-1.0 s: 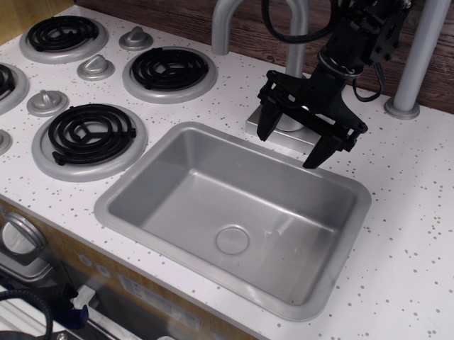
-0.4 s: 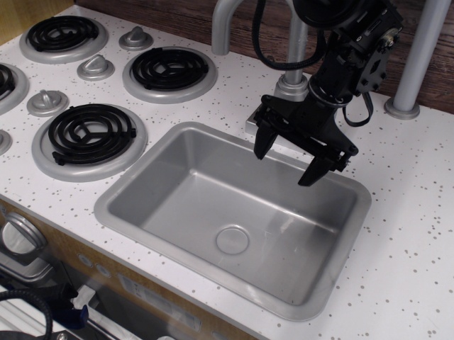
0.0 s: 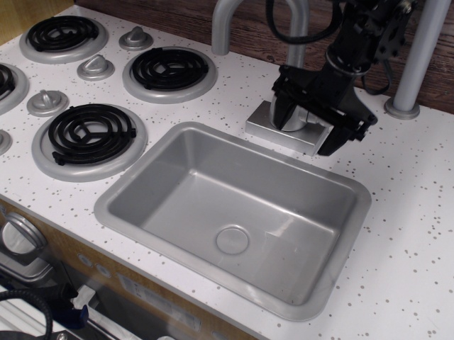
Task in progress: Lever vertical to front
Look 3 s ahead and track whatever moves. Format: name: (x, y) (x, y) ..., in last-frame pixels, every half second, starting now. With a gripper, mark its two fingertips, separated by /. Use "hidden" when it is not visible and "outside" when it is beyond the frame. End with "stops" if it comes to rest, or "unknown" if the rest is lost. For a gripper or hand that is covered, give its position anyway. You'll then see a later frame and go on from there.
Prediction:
silver faucet lever: hidden (332, 96) (332, 96) (332, 96) (331, 96) (323, 112) (318, 125)
black robot gripper: (277, 128)/(321, 154) (291, 112)/(335, 137) (302, 91)/(345, 118) (312, 86)/(352, 109) (318, 89)/(342, 103) (302, 117)/(327, 132) (295, 137)/(319, 149)

